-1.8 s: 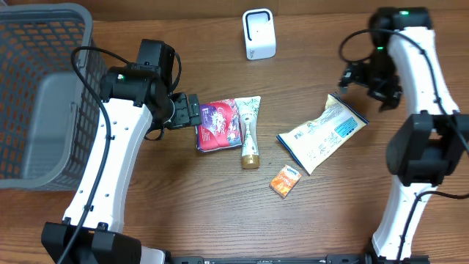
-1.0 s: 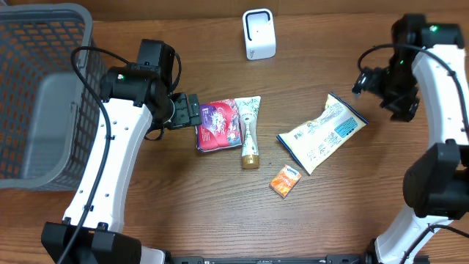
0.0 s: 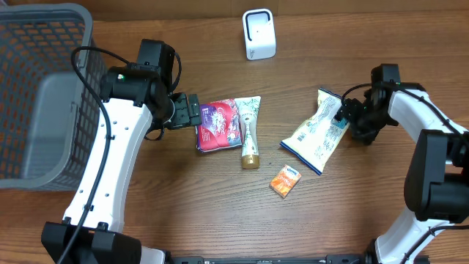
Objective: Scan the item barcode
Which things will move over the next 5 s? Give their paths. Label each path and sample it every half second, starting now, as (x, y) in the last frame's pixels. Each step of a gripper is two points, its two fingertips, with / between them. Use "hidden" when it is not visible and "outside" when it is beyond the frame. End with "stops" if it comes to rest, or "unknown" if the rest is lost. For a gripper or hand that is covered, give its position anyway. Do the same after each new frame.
cream snack bag: (319, 133) (316, 130) (332, 130) (358, 142) (367, 155) (330, 145) (303, 142) (276, 139) (279, 138) (281, 136) (283, 134)
small orange tissue pack: (285, 180) (285, 180) (285, 180) (285, 180) (285, 180) (284, 182) (277, 187) (270, 193) stops
robot's right gripper: (333, 122)/(349, 135) (329, 116)/(343, 128) (341, 132)/(341, 132) (378, 128)/(378, 128) (393, 137)/(393, 137) (343, 129)/(343, 129) (310, 129)/(310, 129) (281, 119)/(288, 122) (268, 122)/(300, 123) (255, 164)/(287, 148) (259, 166)/(288, 149)

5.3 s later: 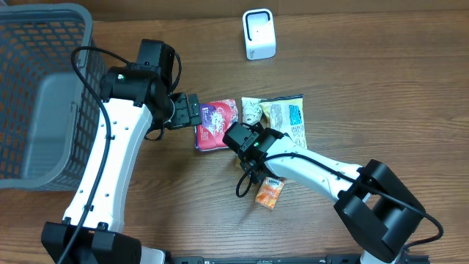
cream snack bag: (284, 133) (286, 130) (289, 125) (277, 117) (267, 111) (287, 115) (286, 111) (281, 90) (277, 69) (273, 51) (271, 42)
robot's right gripper: (260, 169)/(289, 151) (264, 168)/(290, 151) (288, 147)/(289, 147) (263, 117)/(263, 117) (272, 122)/(272, 122) (326, 125)/(346, 139) (294, 94)/(318, 103) (284, 113)/(304, 122) (293, 114)/(294, 115) (275, 43)/(275, 43) (265, 20)/(266, 20)

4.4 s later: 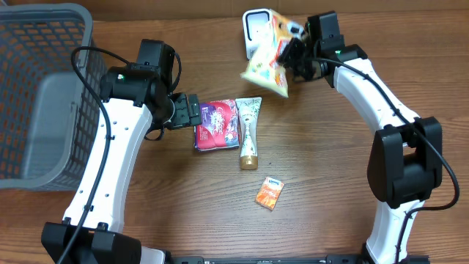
cream snack bag: (273, 53) (272, 44) (270, 35) (268, 26) (413, 35) hidden hidden hidden hidden hidden hidden
robot's right gripper: (278, 58)/(279, 58) (270, 15)/(270, 16) (262, 29)/(262, 29) (280, 29)/(280, 29) (421, 45)/(421, 46) outside outside outside (344, 49)/(364, 71) (235, 89)/(266, 95) (232, 99)/(264, 104)

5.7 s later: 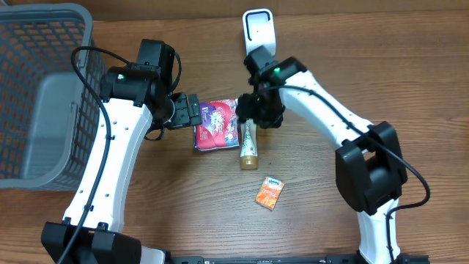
white tube with gold cap: (249, 131) (254, 131) (256, 131) (263, 129) (272, 83) (265, 34) (259, 23) (262, 25) (306, 24) (416, 65) (465, 104)
robot's right gripper: (239, 124)/(260, 127) (250, 133)/(270, 135) (253, 133)/(269, 133) (258, 140)/(264, 140) (277, 87)/(281, 88) (261, 27)/(263, 28) (259, 25)/(261, 27) (262, 26)/(264, 28) (292, 25)/(294, 26) (457, 58)/(458, 60) outside

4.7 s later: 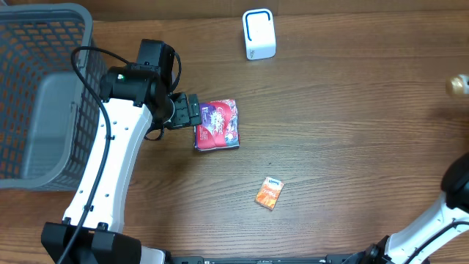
white tube with gold cap: (465, 85) (465, 116) (464, 107) stops
robot's left gripper: (155, 126)/(194, 118) (155, 126)/(194, 118) (155, 126)/(194, 118) (155, 126)/(194, 118) (155, 126)/(194, 118) (155, 126)/(194, 118) (164, 116)/(201, 105) (198, 132)/(222, 126) (194, 129)/(217, 124) (194, 127)/(215, 123) (175, 126)/(197, 117)
robot's right gripper: outside outside outside (377, 48)/(391, 75) (259, 88)/(285, 95) (230, 123)/(260, 129) (303, 97)/(331, 116) (329, 93)/(355, 116) stops

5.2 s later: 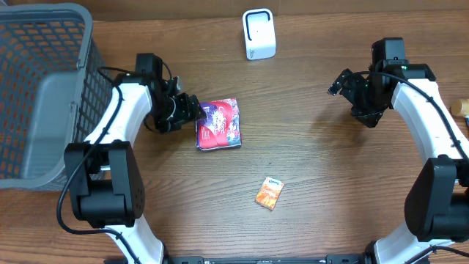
pink and purple packet: (218, 125) (209, 121) (198, 117) (178, 110) (187, 105) (210, 126) (224, 138) stops
robot's left gripper: (183, 126)/(204, 117) (203, 130)/(208, 128) (183, 116)/(183, 116) (165, 103)/(166, 103) (178, 113)/(178, 113) (210, 133)/(215, 134) (242, 137)/(258, 140) (236, 102)/(261, 103) (170, 93)/(206, 82) (172, 94)/(208, 84) (181, 112)/(214, 102)

